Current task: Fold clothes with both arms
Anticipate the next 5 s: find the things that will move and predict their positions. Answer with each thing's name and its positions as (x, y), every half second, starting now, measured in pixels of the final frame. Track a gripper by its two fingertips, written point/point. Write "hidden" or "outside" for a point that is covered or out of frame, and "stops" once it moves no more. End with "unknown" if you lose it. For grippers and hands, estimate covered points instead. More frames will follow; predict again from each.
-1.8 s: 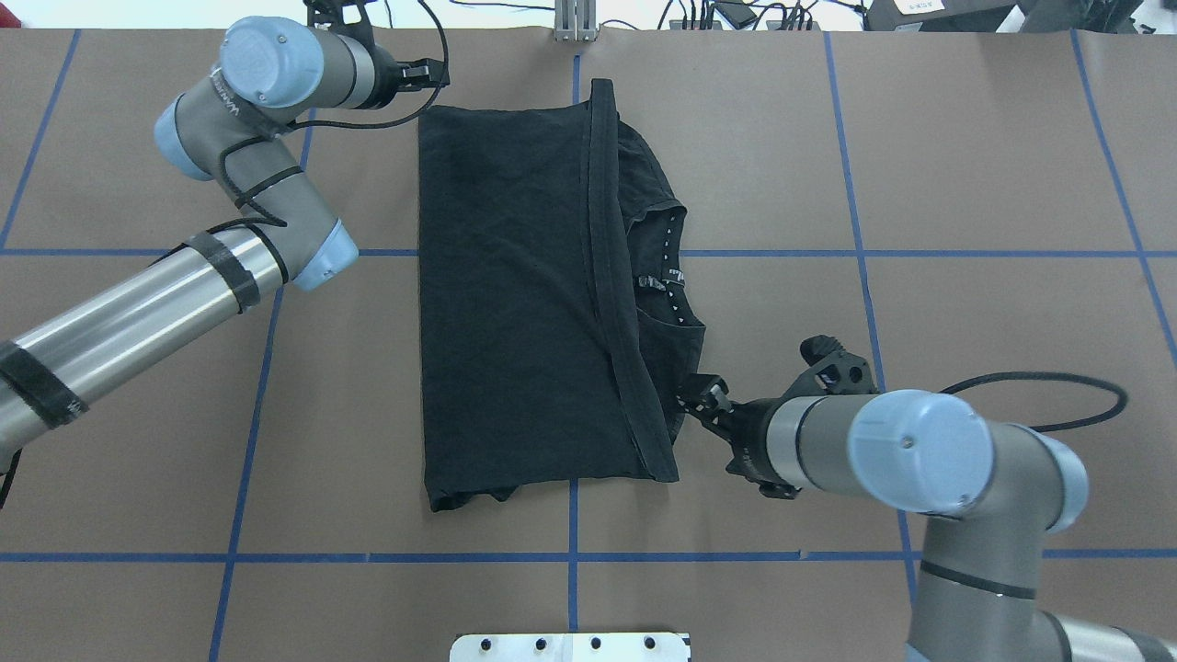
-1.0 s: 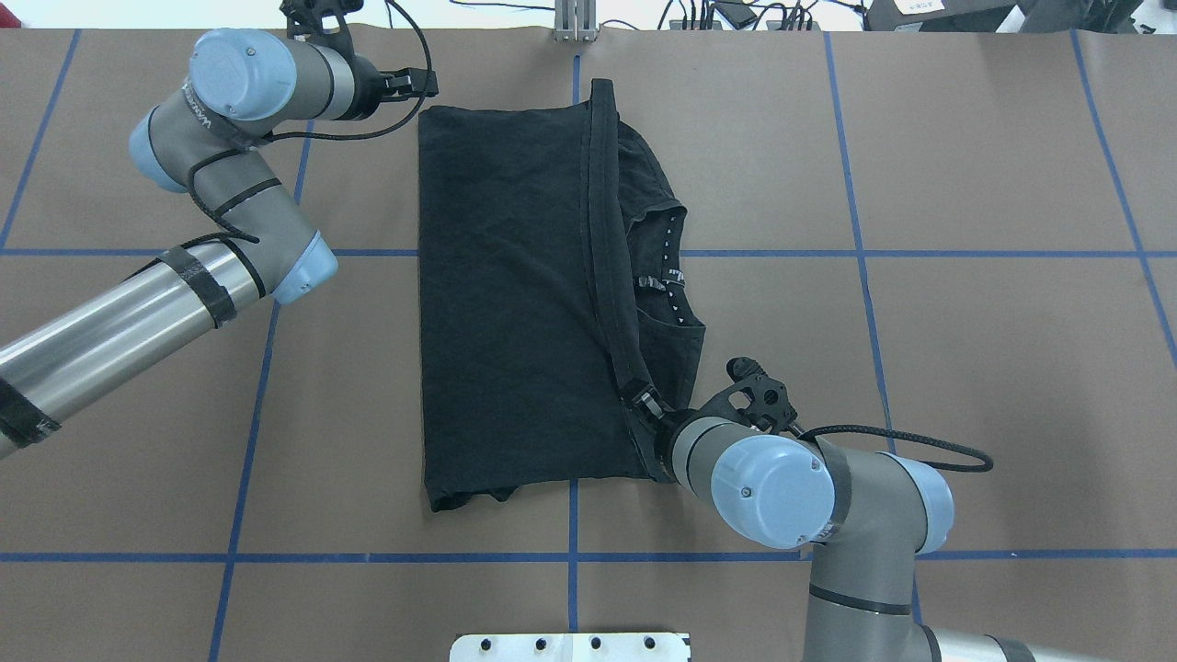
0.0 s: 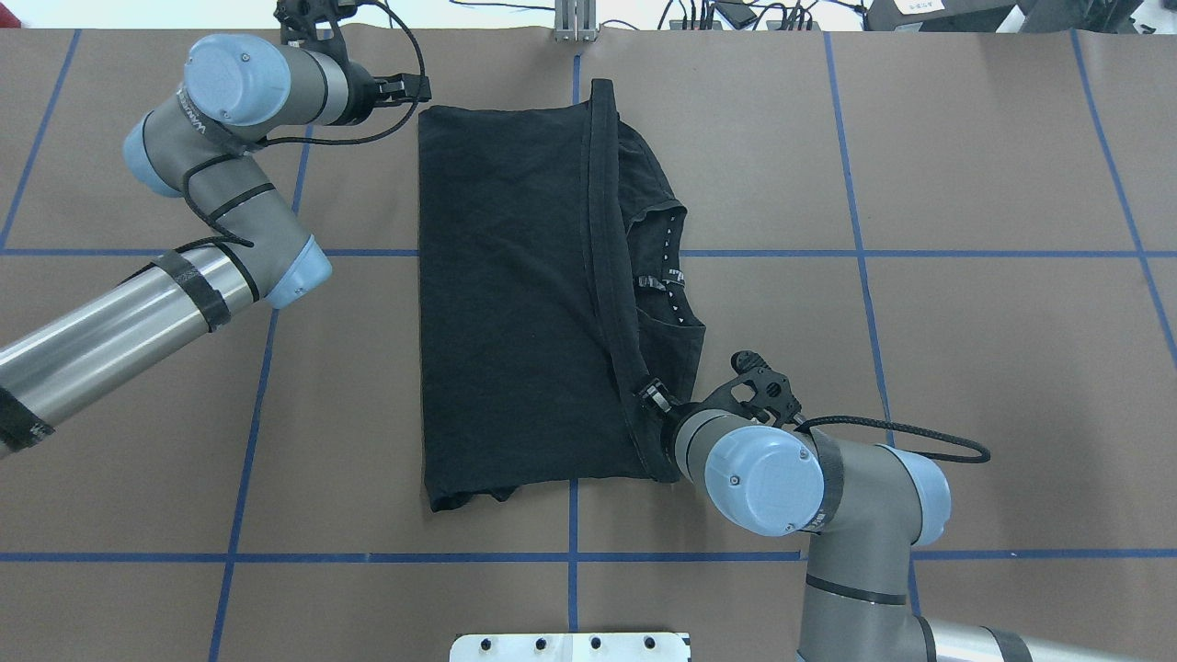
black t-shirt: (548, 298) (548, 298) (548, 298) (548, 298) (549, 299) (556, 309) (563, 321) (568, 330) stops
robot's left gripper: (366, 103)/(424, 95) (361, 106)/(419, 98) (358, 109)/(415, 101) (355, 110)/(412, 103) (345, 114)/(403, 106) (327, 180)/(379, 156) (351, 355)/(394, 314) (416, 507)/(460, 466) (455, 558)/(496, 524) (454, 558)/(489, 530) (456, 552)/(482, 531)
robot's right gripper: (648, 397)/(688, 443) (650, 400)/(686, 440) (654, 403)/(680, 433) (663, 415)/(663, 416) (665, 411)/(665, 412) (676, 422)/(676, 423) (693, 438)/(694, 438) stops

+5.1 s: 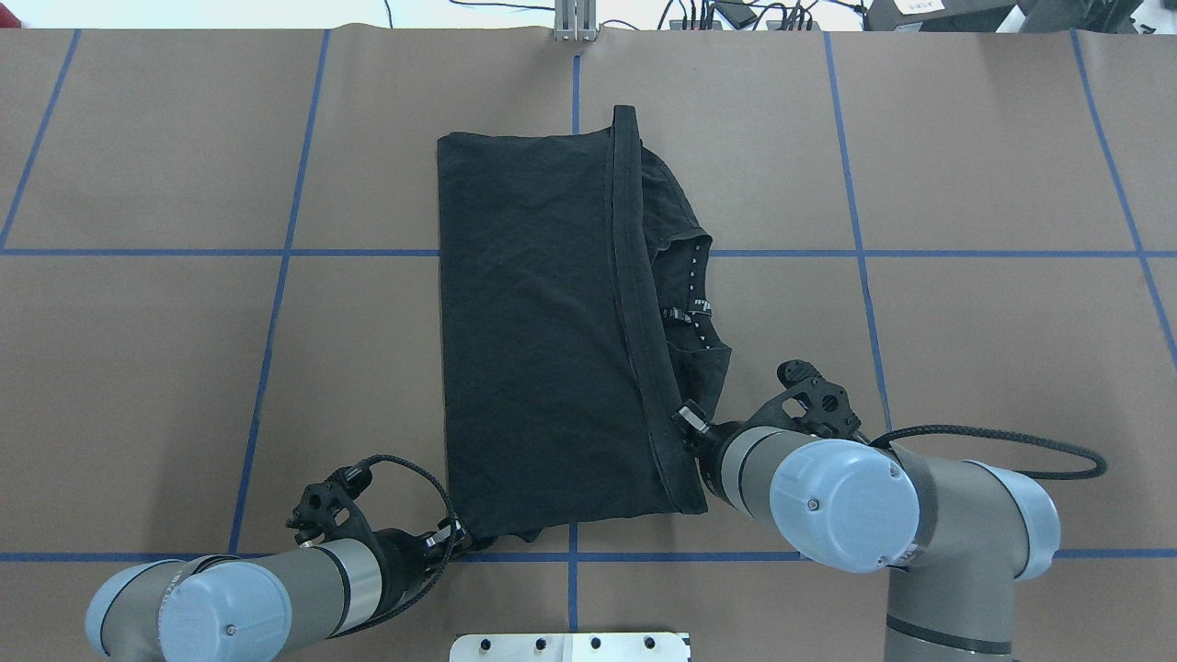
black t-shirt: (568, 331) (570, 331) (584, 357) (587, 323) (590, 292) (590, 277) (587, 266) stops
robot's left gripper: (461, 549)/(478, 535) (473, 541)/(474, 540) (478, 538)/(478, 538) (467, 384)/(467, 383) (456, 270)/(457, 269) (439, 172)/(441, 170) (386, 141)/(427, 107) (353, 124)/(407, 100) (174, 125)/(233, 134) outside outside
robot's right gripper: (696, 444)/(696, 445) (695, 444)/(696, 445) (721, 467)/(722, 467) (727, 376)/(728, 377) (711, 249)/(712, 250) (681, 161)/(683, 163) (661, 85)/(704, 111) (701, 61)/(757, 89) (886, 85)/(946, 96) (1118, 148)/outside outside

